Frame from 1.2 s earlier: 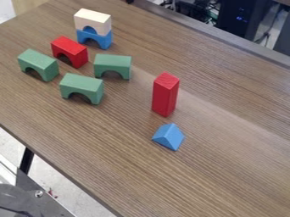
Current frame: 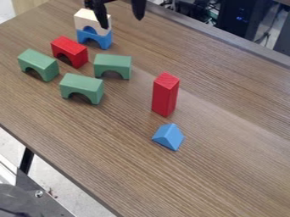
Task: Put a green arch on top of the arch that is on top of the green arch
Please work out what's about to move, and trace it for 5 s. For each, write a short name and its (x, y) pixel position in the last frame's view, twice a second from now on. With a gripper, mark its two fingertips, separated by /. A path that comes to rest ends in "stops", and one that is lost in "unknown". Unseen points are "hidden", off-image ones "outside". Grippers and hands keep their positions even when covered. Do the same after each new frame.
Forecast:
green arch block: (113, 66) (113, 66) (113, 66) (113, 66) (113, 65) (113, 62) (114, 56) (118, 21) (118, 6) hidden (101, 0)
black robot gripper: (106, 29)/(140, 20) (107, 54)/(135, 39) (101, 71)/(125, 53) (104, 72)/(123, 54) (106, 69)/(120, 56) (106, 65)/(119, 53) (105, 60)/(119, 48) (107, 25)/(123, 13) outside outside outside

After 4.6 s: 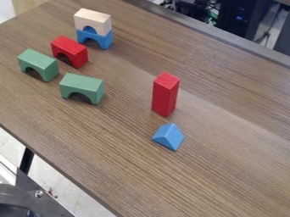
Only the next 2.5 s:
green arch block: hidden (101, 0) (96, 0) (92, 5) stops

